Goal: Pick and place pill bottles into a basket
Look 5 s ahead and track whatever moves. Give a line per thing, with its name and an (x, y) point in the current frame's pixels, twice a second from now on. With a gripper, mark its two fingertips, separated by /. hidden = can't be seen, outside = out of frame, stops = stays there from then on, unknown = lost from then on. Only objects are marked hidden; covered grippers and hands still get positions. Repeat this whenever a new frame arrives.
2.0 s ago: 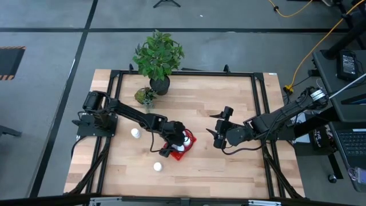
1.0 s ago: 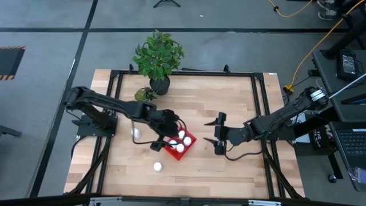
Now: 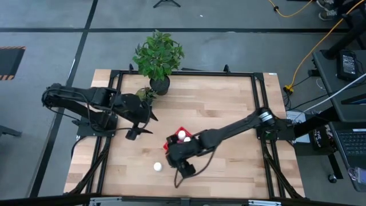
robot's left gripper: (158, 121)/(153, 133) (147, 119)/(142, 130) (142, 119)/(137, 131) (144, 121)/(139, 133) stops
robot's right gripper: (172, 167)/(167, 155) (170, 168)/(164, 157) (169, 168)/(163, 157) (167, 164)/(161, 153) (166, 164)/(160, 153) (163, 164)/(158, 154) (176, 152)/(173, 141) (206, 137)/(204, 125) (226, 143)/(222, 133) (227, 143)/(223, 134) (226, 139)/(223, 129)

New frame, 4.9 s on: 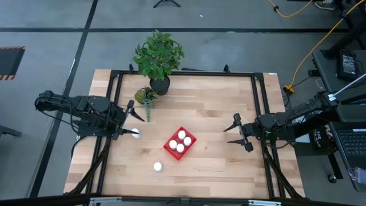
robot's left gripper: (145, 122)/(140, 133) (146, 123)/(141, 134) (146, 123)/(141, 134) (146, 123)/(141, 134) (146, 123)/(142, 134) (147, 123)/(142, 134) (147, 122)/(142, 134) (148, 121)/(143, 133) (150, 114)/(147, 126) (139, 106)/(140, 118) (136, 111)/(139, 123)
robot's right gripper: (227, 142)/(224, 133) (225, 138)/(223, 128) (229, 135)/(226, 124) (238, 112)/(239, 102) (236, 114)/(236, 104) (229, 121)/(229, 111) stops

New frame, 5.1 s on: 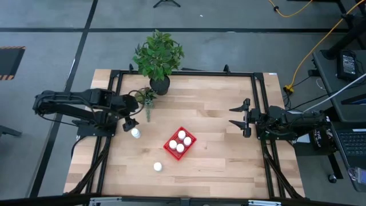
white pill bottle: (136, 133) (136, 133) (136, 133) (136, 133) (136, 133) (136, 133) hidden hidden (140, 137) (148, 142) (157, 142)
robot's left gripper: (135, 112)/(138, 124) (131, 118)/(135, 129) (132, 124)/(135, 136) (134, 127)/(136, 138) (135, 127)/(137, 139) (135, 129)/(137, 140) (138, 129)/(140, 140) (138, 130)/(139, 139) (141, 134)/(142, 139) (150, 139)/(149, 145) (159, 139)/(157, 145)

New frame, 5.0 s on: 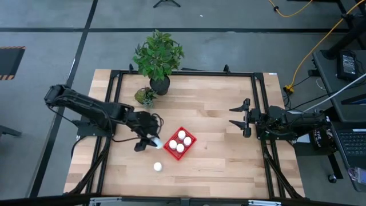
white pill bottle: (157, 142) (166, 142) (171, 137) (173, 135) (174, 136) (174, 137) stops
robot's left gripper: (159, 139)/(157, 145) (170, 141)/(168, 147) (175, 134)/(173, 140) (175, 133)/(173, 139) (176, 135)/(174, 141) (177, 136)/(175, 141) (177, 136)/(175, 142) (178, 136)/(175, 142) (177, 139)/(175, 144) stops

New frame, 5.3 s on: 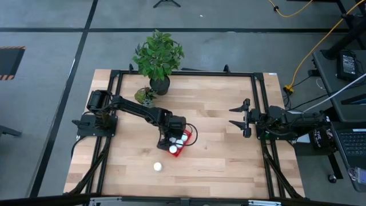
robot's left gripper: (175, 136)/(171, 145) (174, 132)/(170, 141) (169, 123)/(166, 134) (165, 149)/(159, 159) (164, 153)/(160, 163) (158, 152)/(154, 162) (157, 153)/(153, 165) (157, 156)/(153, 170) (159, 157)/(154, 172) stops

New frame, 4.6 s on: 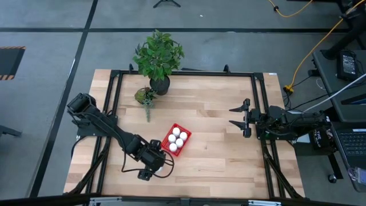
robot's left gripper: (160, 157)/(155, 172) (159, 158)/(154, 172) (161, 158)/(155, 172) (161, 158)/(155, 172) (161, 160)/(156, 170) (161, 162)/(158, 169) (162, 157)/(159, 163) (163, 146)/(161, 152) (164, 142)/(162, 149) (167, 139)/(164, 146) (165, 139)/(162, 146)

